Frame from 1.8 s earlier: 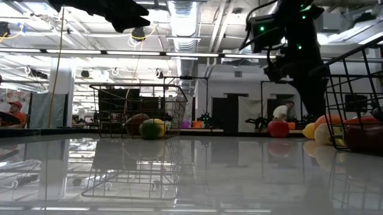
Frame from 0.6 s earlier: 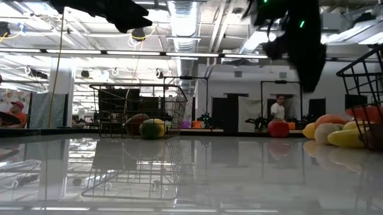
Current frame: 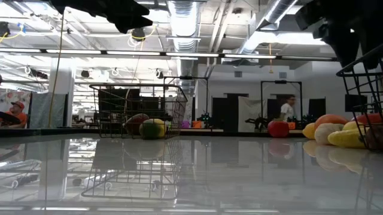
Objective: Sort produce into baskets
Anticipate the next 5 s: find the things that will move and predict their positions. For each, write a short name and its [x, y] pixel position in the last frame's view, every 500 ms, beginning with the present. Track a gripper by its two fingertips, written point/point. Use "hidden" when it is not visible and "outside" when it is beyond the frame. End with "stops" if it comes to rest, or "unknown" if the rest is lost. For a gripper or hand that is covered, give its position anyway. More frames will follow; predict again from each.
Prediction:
black wire basket: [367, 97] [367, 97] [368, 98] [364, 97] [360, 96] stops
robot's left gripper: [151, 23]/[149, 14] [151, 25]/[149, 17] [151, 25]/[149, 17] [151, 25]/[149, 17] [151, 26]/[149, 18] [151, 27]/[148, 18] [150, 26]/[148, 18] [150, 27]/[148, 19] [150, 27]/[148, 19] [150, 28]/[148, 20] [150, 29]/[148, 22]
robot's right gripper: [371, 70]/[348, 72] [365, 85]/[343, 85] [353, 85]/[348, 85] [337, 85]/[332, 85] [329, 80]/[324, 80] [334, 81]/[322, 83] [327, 36]/[311, 44] [329, 90]/[327, 87] [333, 107]/[322, 104] [337, 122]/[323, 117] [349, 129]/[333, 124]

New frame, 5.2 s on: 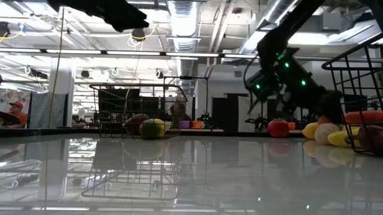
orange: [330, 124] [248, 86] [166, 48] [162, 100] [161, 110] [156, 122] [160, 123] [163, 124] stops
yellow lemon: [153, 128] [153, 128] [153, 128] [153, 128] [145, 128] [130, 127] stops
robot's left gripper: [148, 25]/[146, 19] [138, 15]/[135, 8] [138, 14]/[137, 7] [138, 15]/[137, 8] [138, 15]/[137, 8] [138, 15]/[137, 8] [138, 14]/[137, 8] [139, 12]/[138, 6] [139, 11]/[138, 5] [140, 12]/[139, 7] [163, 41]/[165, 38]
robot's right gripper: [342, 124]/[328, 119] [239, 94]/[239, 93] [164, 42]/[172, 47] [183, 56]/[191, 59] [242, 85]/[254, 85] [264, 110]/[276, 108] [268, 112]/[279, 109] [269, 111]/[280, 111] [274, 115]/[284, 115] [277, 116]/[287, 116] [267, 90]/[278, 91]

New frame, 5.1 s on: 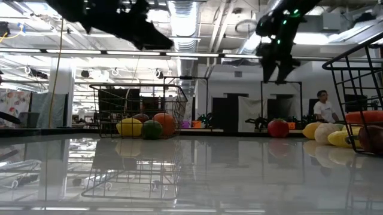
robot's left gripper: [170, 47]/[172, 45] [212, 70]/[217, 66] [238, 87]/[244, 84] [246, 93]/[252, 91] [233, 96]/[238, 97] [209, 78]/[213, 76] [204, 72]/[207, 70] [204, 73]/[207, 71] [203, 71]/[207, 69] stops
robot's right gripper: [263, 84]/[276, 85] [266, 93]/[277, 95] [265, 73]/[276, 75] [275, 91]/[286, 90] [269, 106]/[280, 104] [273, 116]/[283, 115] [277, 118]/[286, 119] [276, 118]/[284, 119] [280, 118]/[284, 119] [283, 119]/[283, 119] [283, 114]/[283, 114]

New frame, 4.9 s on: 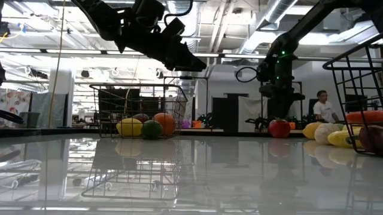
red apple: [279, 128] [275, 104] [233, 83] [182, 73] [149, 105] [160, 125] stops
robot's left gripper: [202, 70]/[205, 68] [194, 67]/[199, 68] [178, 66]/[180, 67] [155, 55]/[157, 55] [144, 53]/[146, 52] [145, 53]/[147, 49] [146, 52]/[148, 48] [147, 49]/[149, 45] [148, 7]/[154, 2] [149, 15]/[153, 10] [149, 21]/[153, 17]
robot's right gripper: [283, 118]/[283, 118] [276, 92]/[276, 92] [239, 70]/[239, 70] [187, 54]/[187, 54] [166, 57]/[170, 62] [246, 75]/[250, 77] [303, 106]/[306, 105] [313, 111]/[316, 109] [309, 114]/[312, 112] [310, 118]/[318, 116] [301, 104]/[310, 104]

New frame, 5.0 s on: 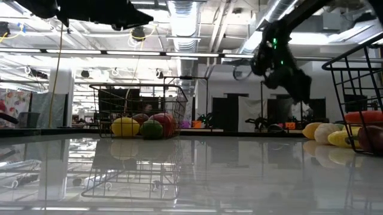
white garlic bulb: [328, 134] [328, 134] [329, 134] [336, 134] [293, 110] [301, 60] [356, 30] [375, 100] [379, 111] stops
robot's left gripper: [148, 22]/[153, 19] [146, 27]/[150, 24] [145, 31]/[149, 27] [136, 24]/[140, 20] [135, 27]/[139, 24] [120, 18]/[125, 12] [124, 16]/[125, 6] [125, 17]/[126, 6] [126, 16]/[126, 4] stops
robot's right gripper: [300, 102]/[309, 103] [328, 109]/[332, 113] [326, 131]/[329, 128] [346, 136]/[347, 133] [301, 112]/[303, 113] [296, 47]/[299, 58] [373, 22]/[376, 32] [379, 21]/outside [304, 58]/[316, 63] [322, 104]/[329, 98] [333, 126]/[339, 120]

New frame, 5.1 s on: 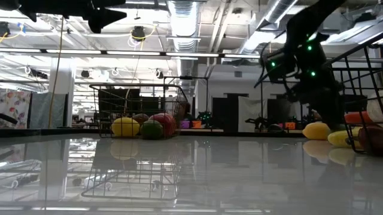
red apple: [162, 125] [162, 125] [162, 125] [158, 125] stops
pale green fruit: [338, 132] [338, 132] [280, 114] [228, 92] [176, 71] [164, 77] [160, 85] [152, 116] [154, 121] [157, 125] [158, 128]
dark green lime: [152, 130] [152, 130] [152, 130] [147, 130] [143, 130] [142, 130] [142, 130] [140, 130] stops
robot's left gripper: [126, 15]/[125, 2] [125, 17]/[126, 6] [121, 12]/[121, 1] [114, 4]/outside [114, 5]/outside [114, 3]/outside [114, 3]/outside [126, 23]/[122, 9] [141, 72]/[138, 68] [154, 81]/[150, 84] [166, 61]/[165, 62]
robot's right gripper: [336, 129]/[342, 123] [344, 141]/[348, 136] [283, 121]/[290, 122] [185, 68]/[192, 78] [158, 72]/[169, 78] [158, 77]/[167, 82] [154, 76]/[163, 82] [171, 75]/[183, 82] [239, 73]/[247, 75] [287, 76]/[293, 77] [292, 75]/[302, 77]

